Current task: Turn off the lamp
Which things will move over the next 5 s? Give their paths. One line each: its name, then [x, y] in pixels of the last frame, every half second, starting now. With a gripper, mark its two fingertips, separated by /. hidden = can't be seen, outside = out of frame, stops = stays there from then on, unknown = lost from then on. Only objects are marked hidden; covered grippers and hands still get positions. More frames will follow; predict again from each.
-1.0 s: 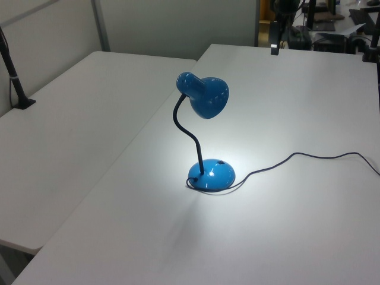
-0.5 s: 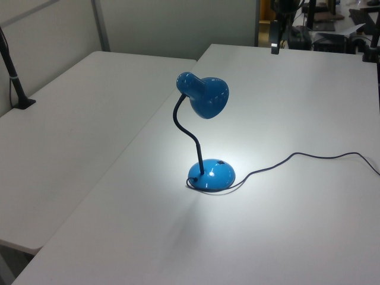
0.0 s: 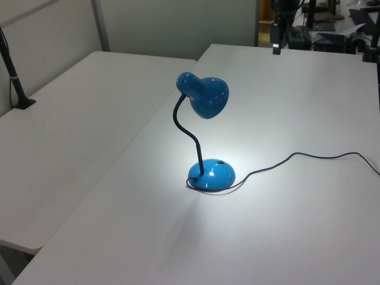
gripper: [283, 46]/[277, 54] [280, 51]/[280, 52] [272, 68]/[272, 68] [254, 103]/[254, 103] [239, 132]/[239, 132] [228, 148]/[228, 148] [223, 155]/[224, 155] [220, 160]/[220, 160] [221, 161]/[221, 161] [224, 160]/[224, 161] [234, 144]/[235, 144]

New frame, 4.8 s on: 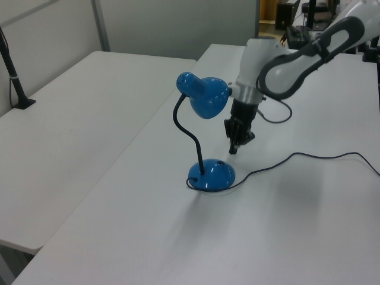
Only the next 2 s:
gripper: [232, 154]/[233, 155] [249, 119]/[249, 119] [272, 86]/[272, 86] [281, 62]/[280, 62] [281, 50]/[279, 54]

